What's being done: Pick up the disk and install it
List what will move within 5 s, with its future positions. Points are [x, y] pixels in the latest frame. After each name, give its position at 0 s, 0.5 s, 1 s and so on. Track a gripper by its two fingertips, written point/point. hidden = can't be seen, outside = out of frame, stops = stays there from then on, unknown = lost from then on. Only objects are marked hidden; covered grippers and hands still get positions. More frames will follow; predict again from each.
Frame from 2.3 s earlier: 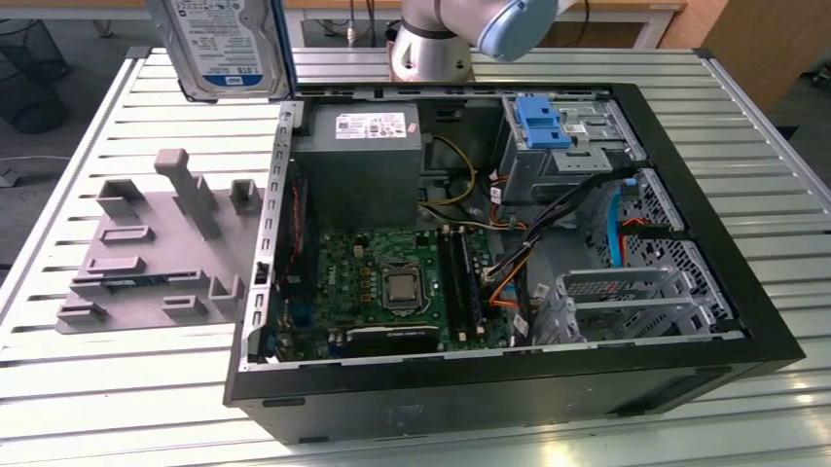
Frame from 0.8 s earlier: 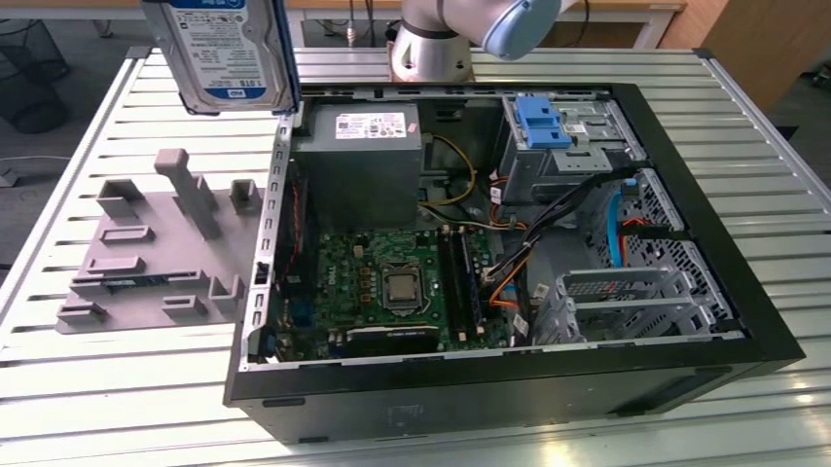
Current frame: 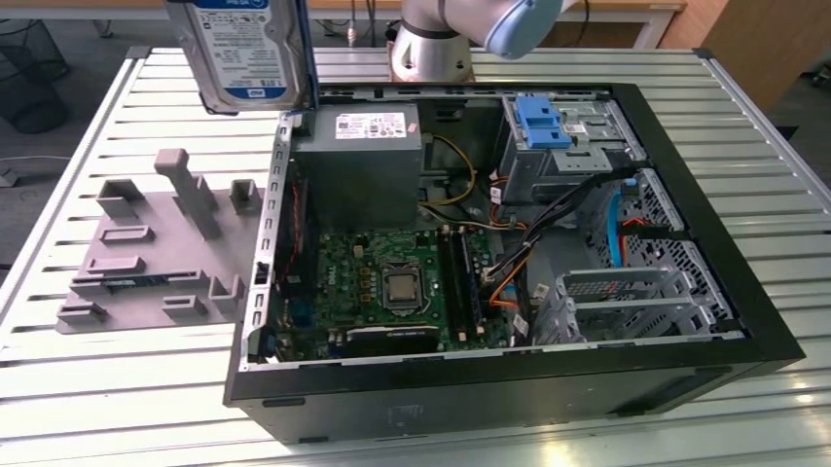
hard disk in blue caddy: [239, 36] [260, 36] [282, 36] [305, 36] [320, 36] [329, 36] [339, 36] [344, 38] stops

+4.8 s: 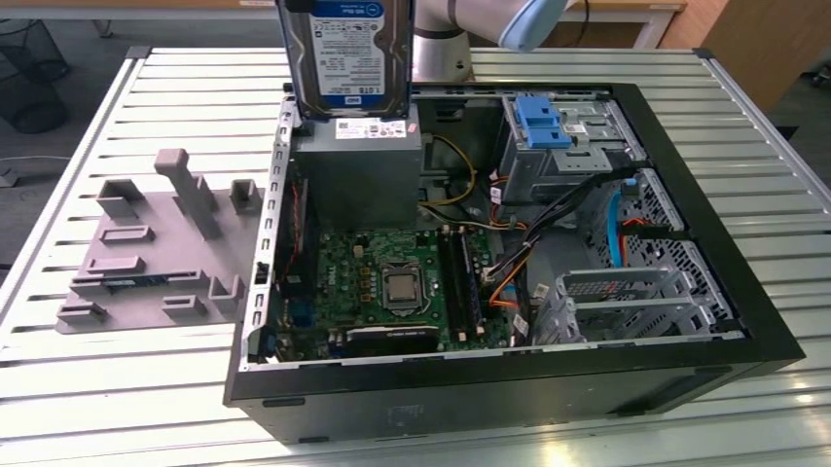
hard disk in blue caddy: [347, 43] [349, 43] [352, 43] [355, 43] [356, 43] [357, 43] [357, 43] [362, 43] [376, 45] [389, 50] [400, 57]
black two-finger gripper: [299, 9]/[301, 0] [302, 9]/[304, 0] [305, 10]/[307, 0] [308, 10]/[310, 0] [309, 10]/[312, 0] [310, 10]/[313, 0] [310, 10]/[313, 0] [316, 10]/[318, 0] [331, 13]/[333, 0] [345, 18]/[346, 4] [356, 28]/[357, 13]

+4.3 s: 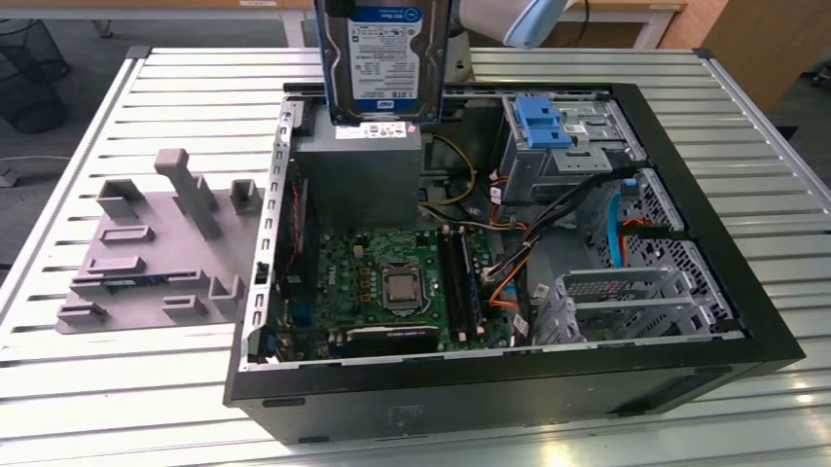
hard disk in blue caddy: [384, 47] [396, 54] [407, 61] [418, 69] [423, 69] [428, 70] [433, 70] [436, 72] [437, 76] [439, 87] [442, 98]
black two-finger gripper: [340, 14]/[341, 0] [351, 24]/[353, 9] [363, 34]/[364, 18] [374, 44]/[375, 27] [380, 44]/[381, 28] [385, 45]/[386, 28] [391, 45]/[391, 28] [394, 47]/[394, 30] [395, 52]/[395, 35] [397, 65]/[397, 47] [399, 78]/[399, 59]

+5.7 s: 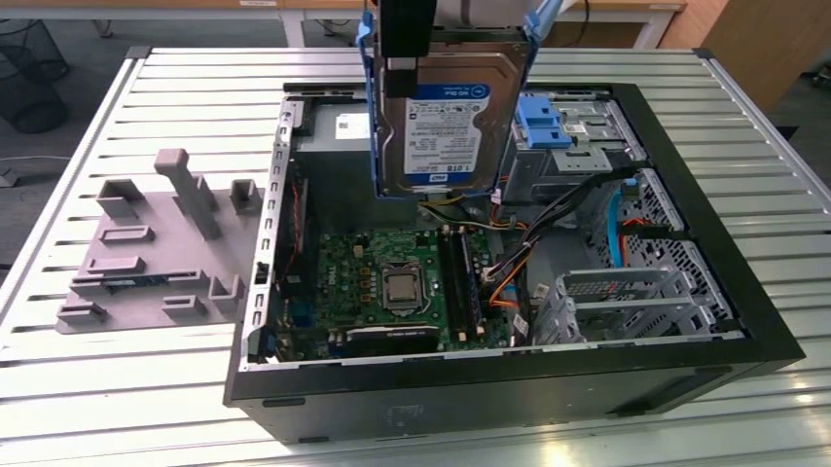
hard disk in blue caddy: [447, 113] [458, 122] [469, 129] [479, 136] [484, 152] [495, 163] [528, 164] [540, 177] [547, 190] [564, 193] [581, 195]
black two-finger gripper: [401, 95]/[401, 75] [411, 105]/[411, 85] [423, 112]/[423, 92] [434, 119]/[433, 100] [438, 138]/[436, 117] [448, 151]/[447, 130] [484, 154]/[481, 133] [495, 167]/[492, 146] [502, 181]/[500, 159] [521, 185]/[517, 163] [539, 189]/[535, 167]

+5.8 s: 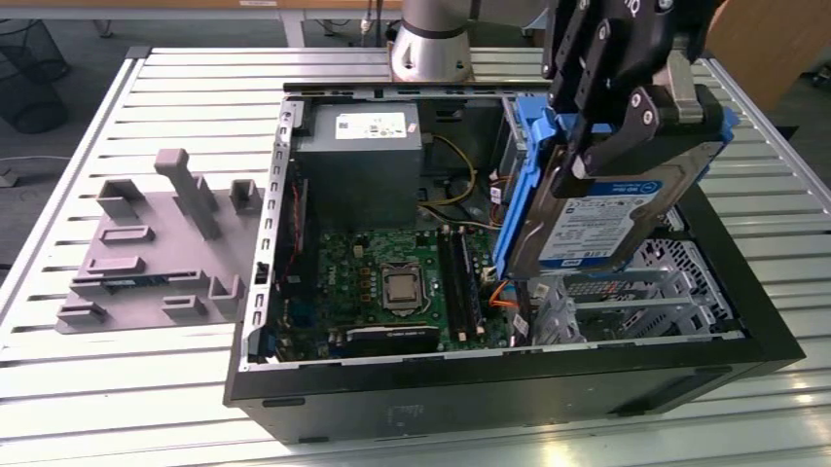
hard disk in blue caddy: [608, 200] [614, 207] [628, 211] [647, 211] [660, 211] [673, 211] [680, 214] [686, 216] [690, 220] stops
black two-finger gripper: [569, 195]/[564, 173] [574, 203]/[569, 181] [589, 208]/[583, 186] [609, 209]/[602, 187] [624, 209]/[617, 187] [640, 209]/[632, 187] [647, 211]/[639, 189] [655, 214]/[647, 192] [661, 218]/[653, 196] [663, 222]/[655, 200] [662, 224]/[654, 202]

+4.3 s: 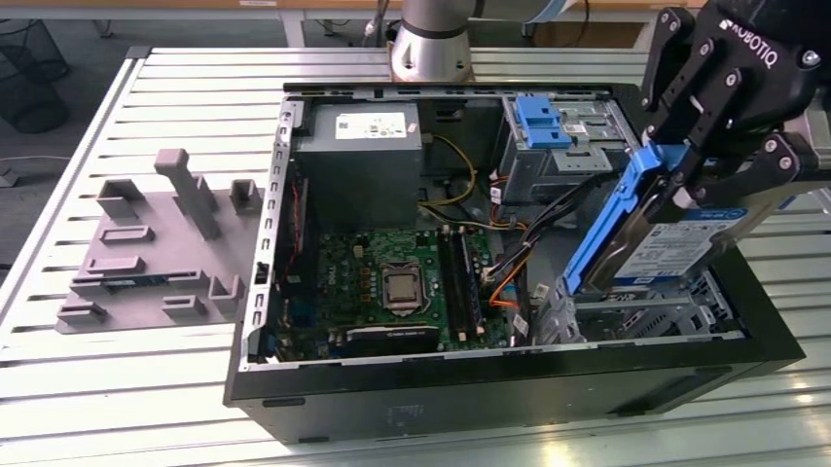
hard disk in blue caddy: [692, 223] [691, 225] [689, 229] [685, 233] [680, 236] [678, 237] [678, 237] [677, 239] [629, 284] [610, 302] [610, 302]
black two-finger gripper: [663, 221]/[656, 198] [663, 223]/[655, 201] [660, 226]/[653, 204] [656, 230]/[649, 208] [653, 234]/[645, 211] [652, 235]/[644, 213] [652, 235]/[644, 213] [652, 237]/[643, 211] [647, 245]/[631, 207] [639, 247]/[624, 214] [630, 246]/[622, 230]

